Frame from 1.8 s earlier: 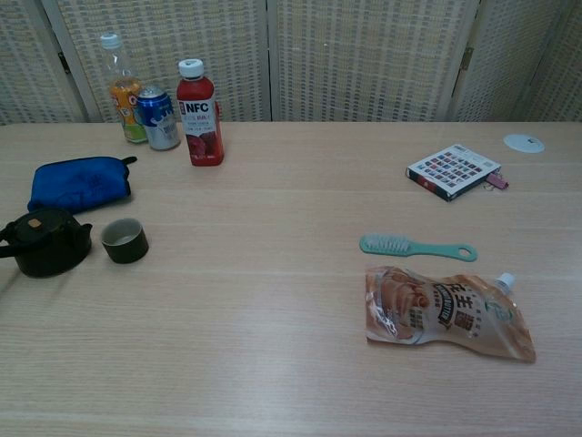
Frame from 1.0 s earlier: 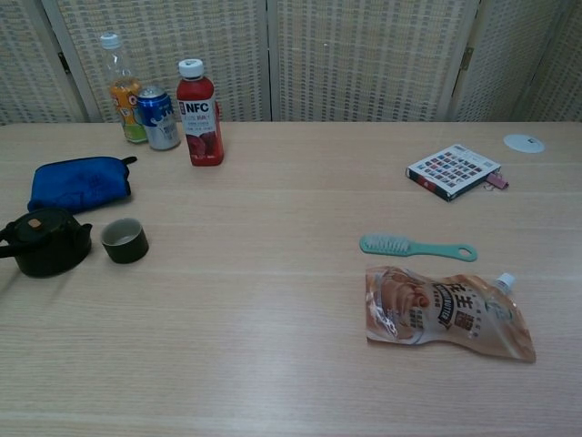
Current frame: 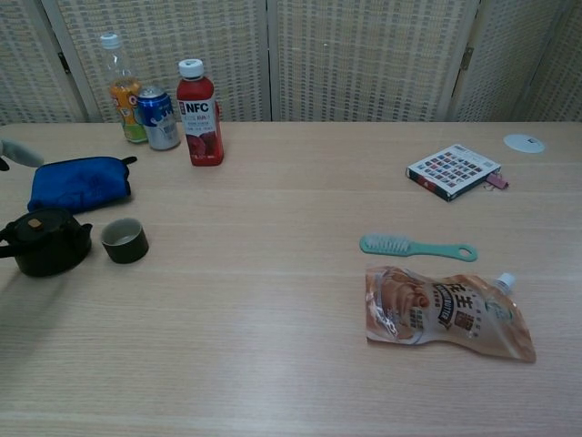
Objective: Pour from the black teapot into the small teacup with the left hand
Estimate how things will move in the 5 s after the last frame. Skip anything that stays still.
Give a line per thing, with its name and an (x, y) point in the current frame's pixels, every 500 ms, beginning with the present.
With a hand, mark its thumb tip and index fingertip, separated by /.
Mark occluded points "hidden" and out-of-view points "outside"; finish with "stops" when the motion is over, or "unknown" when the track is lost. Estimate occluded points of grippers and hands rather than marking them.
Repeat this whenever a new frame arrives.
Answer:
left five-fingered robot hand: (0, 259)/(42, 163) (49, 256)/(93, 162) (67, 248)/(108, 162) (51, 246)/(92, 168) (36, 244)/(78, 168) (16, 249)/(62, 186) (5, 257)/(31, 211) (0, 259)/(20, 217) (0, 262)/(18, 227) (0, 264)/(13, 231) (0, 264)/(14, 236)

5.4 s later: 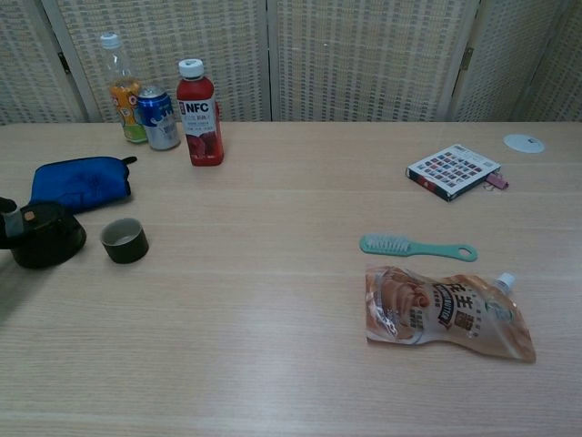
black teapot: (44, 235) (44, 235) (44, 237) (38, 243) (30, 249) (20, 259) (6, 245) (9, 225) (21, 213) (39, 205) (51, 200)
left five-fingered robot hand: (0, 263)/(15, 239) (2, 253)/(15, 251) (4, 255)/(8, 262) (12, 248)/(1, 263) (18, 240)/(0, 258) (29, 239)/(0, 249) (30, 194)/(0, 204) (29, 169)/(0, 179) (38, 166)/(1, 172) (58, 166)/(12, 168) (76, 168)/(31, 164)

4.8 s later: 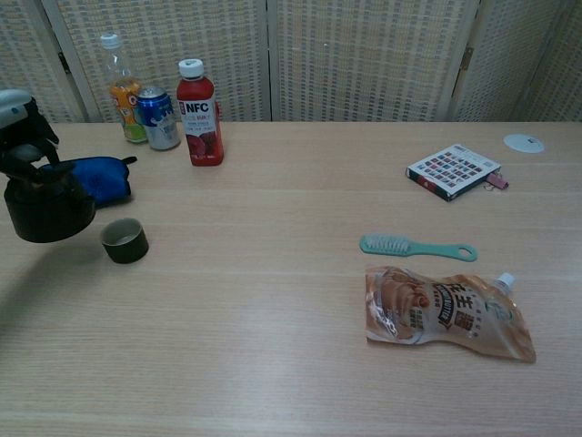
black teapot: (49, 202) (54, 196) (64, 191) (67, 189) (67, 184) (63, 180) (60, 178) (57, 178) (54, 179) (59, 183) (75, 191)
left five-fingered robot hand: (73, 166)/(25, 164) (82, 171)/(38, 165) (96, 173)/(56, 168) (101, 176)/(64, 170) (103, 176)/(66, 170) (102, 175)/(65, 168) (100, 175)/(63, 169) (99, 176)/(62, 169) (96, 176)/(59, 169) (99, 178)/(61, 171) (100, 165)/(57, 162)

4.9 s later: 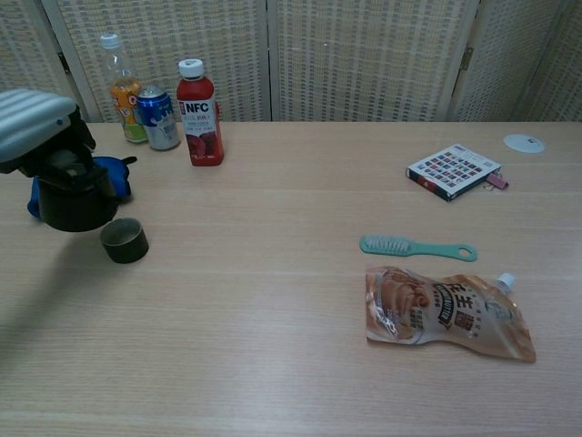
black teapot: (76, 191) (70, 188) (33, 204) (26, 231) (26, 249) stops
left five-fingered robot hand: (105, 169)/(63, 165) (84, 147)/(33, 149) (43, 142)/(0, 153) (45, 175)/(1, 185) (54, 198)/(3, 207) (54, 200)/(4, 222) (46, 184)/(17, 218) (35, 186)/(21, 195) outside outside outside

